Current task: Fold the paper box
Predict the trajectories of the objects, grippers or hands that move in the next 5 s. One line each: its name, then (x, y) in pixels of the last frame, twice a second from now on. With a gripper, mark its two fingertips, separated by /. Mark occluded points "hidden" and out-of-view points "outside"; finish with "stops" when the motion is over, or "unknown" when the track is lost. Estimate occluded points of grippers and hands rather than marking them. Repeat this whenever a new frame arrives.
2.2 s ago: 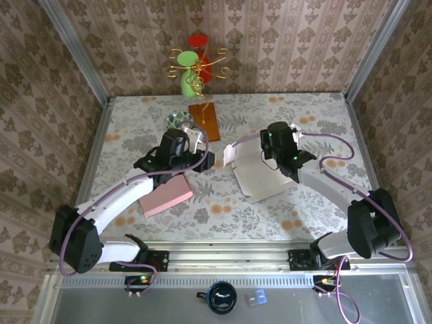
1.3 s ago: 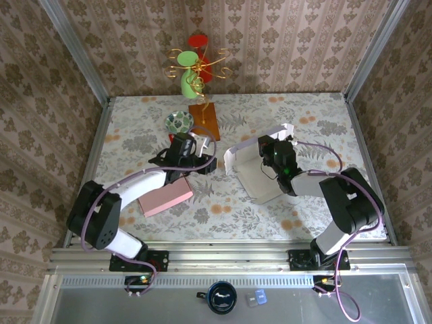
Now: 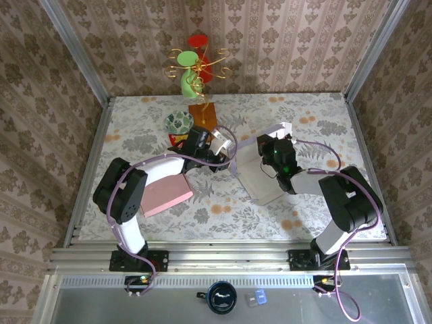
lavender and white paper box: (262, 163) (263, 163) (264, 163) (264, 165) (263, 166) (262, 168) (262, 168) (260, 170) (259, 170) (252, 169) (242, 169)
robot's left gripper: (228, 159)/(231, 162) (232, 161)/(235, 163) (234, 162)/(237, 165) (235, 160)/(239, 163) (234, 160)/(239, 163) (233, 161)/(239, 163) (234, 162)/(237, 162) (232, 160)/(233, 160) (230, 159)/(231, 159) (224, 152)/(225, 152) (215, 152)/(216, 153)
robot's right gripper: (258, 137)/(258, 137) (258, 136)/(259, 137) (258, 136)/(258, 137) (258, 139)/(258, 140) (258, 140)/(258, 140) (258, 141)/(258, 142) (259, 142)/(259, 142) (258, 143)/(258, 143) (261, 140)/(261, 153) (277, 115)/(283, 134) (290, 123)/(301, 136)

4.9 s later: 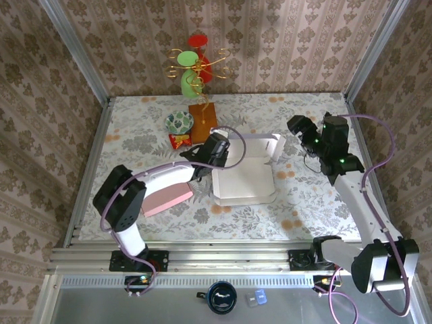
lavender and white paper box: (244, 168) (232, 172) (232, 172) (230, 171) (228, 170) (227, 170) (227, 170) (228, 170) (229, 170) (231, 170) (234, 171)
robot's left gripper: (217, 151)/(218, 151) (206, 155)/(207, 155) (208, 152)/(209, 152) (209, 151)/(210, 152) (209, 150)/(210, 150) (209, 150)/(210, 150) (209, 150)/(210, 150) (209, 150)/(210, 150) (209, 150)/(209, 150) (210, 150)/(211, 151) (215, 152)/(216, 152)
robot's right gripper: (291, 121)/(302, 136) (280, 145)/(289, 151) (277, 152)/(284, 154) (269, 150)/(275, 152) (265, 151)/(271, 152) (256, 155)/(263, 155) (252, 155)/(258, 154) (250, 155)/(258, 154) (254, 155)/(257, 155) (258, 153)/(259, 153) (264, 157)/(265, 158)

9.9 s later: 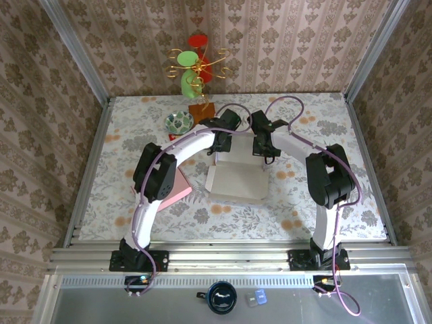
lavender and white paper box: (239, 169) (239, 169) (239, 168) (238, 167) (245, 159) (253, 158) (260, 168) (265, 173) (267, 170) (269, 169) (271, 169)
robot's left gripper: (216, 146)/(217, 146) (214, 146)/(217, 147) (216, 148)/(216, 148) (212, 146)/(221, 147) (216, 142)/(226, 142) (206, 128)/(216, 127) (207, 161)/(215, 160) (228, 162)/(234, 161) (233, 158)/(238, 157) (237, 151)/(243, 149) (240, 150)/(246, 148)
robot's right gripper: (266, 153)/(266, 153) (265, 152)/(266, 152) (265, 152)/(265, 152) (266, 152)/(267, 152) (270, 153)/(271, 153) (289, 167)/(289, 167) (291, 186)/(291, 187) (280, 199)/(281, 201) (277, 185)/(281, 196) (267, 141)/(276, 152) (252, 146)/(262, 150)

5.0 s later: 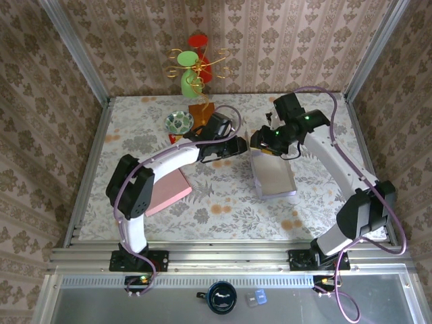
lavender and white paper box: (271, 169) (272, 170) (269, 170) (265, 167) (261, 161) (262, 162) (263, 162) (263, 162) stops
robot's left gripper: (240, 150)/(246, 148) (244, 149)/(249, 147) (233, 144)/(240, 143) (213, 141)/(220, 141) (217, 154)/(226, 157) (230, 148)/(237, 152) (228, 149)/(234, 152) (222, 151)/(230, 158) (232, 147)/(235, 149) (231, 151)/(233, 153) (229, 151)/(229, 152)
robot's right gripper: (252, 147)/(262, 150) (250, 151)/(254, 152) (251, 147)/(252, 147) (259, 134)/(259, 135) (262, 131)/(262, 131) (262, 133)/(262, 133) (262, 133)/(263, 133) (263, 132)/(263, 132) (262, 132)/(262, 133) (261, 133)/(261, 133) (258, 122)/(262, 129)

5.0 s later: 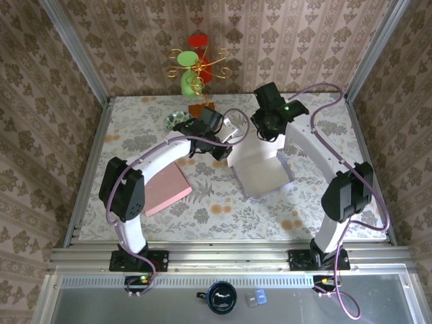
lavender and white paper box: (260, 164) (237, 169) (234, 169) (234, 169) (234, 168) (234, 167) (234, 167) (235, 164) (236, 160) (237, 161) (236, 167)
robot's left gripper: (229, 151)/(229, 152) (209, 150)/(209, 151) (205, 150)/(205, 150) (205, 149)/(205, 149) (205, 149)/(205, 149) (203, 150)/(205, 152) (202, 152)/(203, 153) (205, 149)/(205, 149) (210, 145)/(210, 145) (213, 148)/(213, 148) (214, 152)/(215, 152)
robot's right gripper: (258, 121)/(262, 129) (272, 125)/(282, 126) (264, 148)/(274, 143) (261, 146)/(265, 143) (261, 150)/(266, 147) (261, 149)/(262, 148) (261, 147)/(261, 147) (260, 144)/(261, 144) (261, 142)/(262, 142) (262, 147)/(262, 147) (262, 156)/(263, 156)

